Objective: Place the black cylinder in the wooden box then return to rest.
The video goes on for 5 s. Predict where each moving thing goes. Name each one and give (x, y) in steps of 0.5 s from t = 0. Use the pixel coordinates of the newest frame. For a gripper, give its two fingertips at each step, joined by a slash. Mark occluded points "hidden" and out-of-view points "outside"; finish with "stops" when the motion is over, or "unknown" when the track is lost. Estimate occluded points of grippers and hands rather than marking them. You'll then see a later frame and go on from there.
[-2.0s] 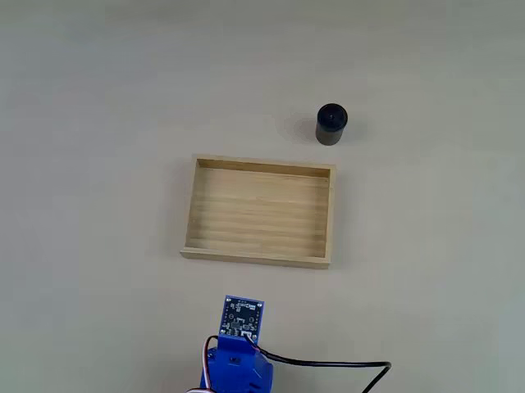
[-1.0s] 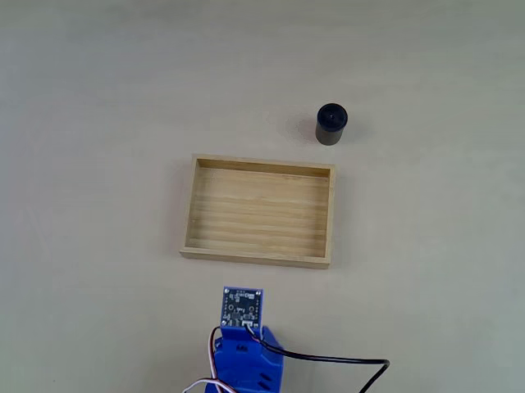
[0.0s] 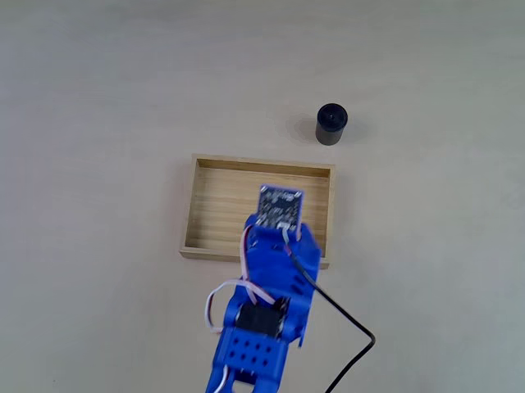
blue robot gripper: (255, 214)/(304, 223) (281, 175)/(329, 185) (296, 143)/(339, 152) (304, 129)/(347, 137) (311, 128)/(354, 136) (312, 123)/(354, 131) (314, 115)/(357, 124) (313, 111)/(353, 118) (311, 106)/(350, 113) (316, 106)/(349, 113) (308, 112)/(340, 118)

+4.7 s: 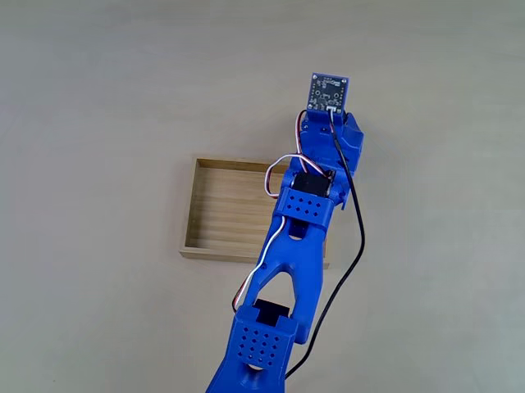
black cylinder: (332, 124) (316, 132) (299, 140) (285, 154) (273, 175) (262, 196) (262, 204) (261, 210) hidden hidden hidden
blue robot gripper: (318, 106)/(349, 113) (301, 115)/(334, 121) (283, 124)/(318, 129) (268, 138)/(304, 142) (256, 160)/(292, 163) (244, 182)/(281, 184) (246, 189)/(281, 192) (247, 196)/(280, 199) (241, 197)/(282, 201) (233, 195)/(285, 199) (224, 201)/(279, 205)

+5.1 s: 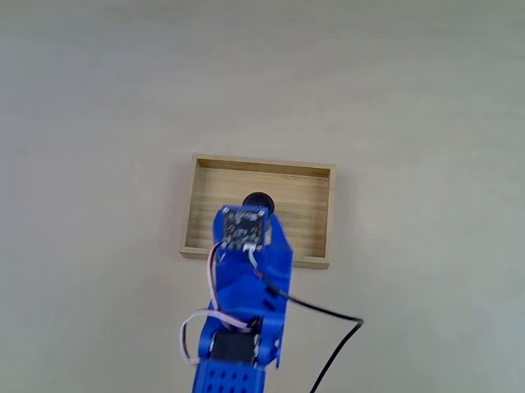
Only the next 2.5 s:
blue robot gripper: (220, 210)/(273, 214) (217, 264)/(253, 269) (249, 311)/(266, 315) (248, 322)/(263, 325) (248, 333)/(259, 336) (248, 342)/(257, 344)

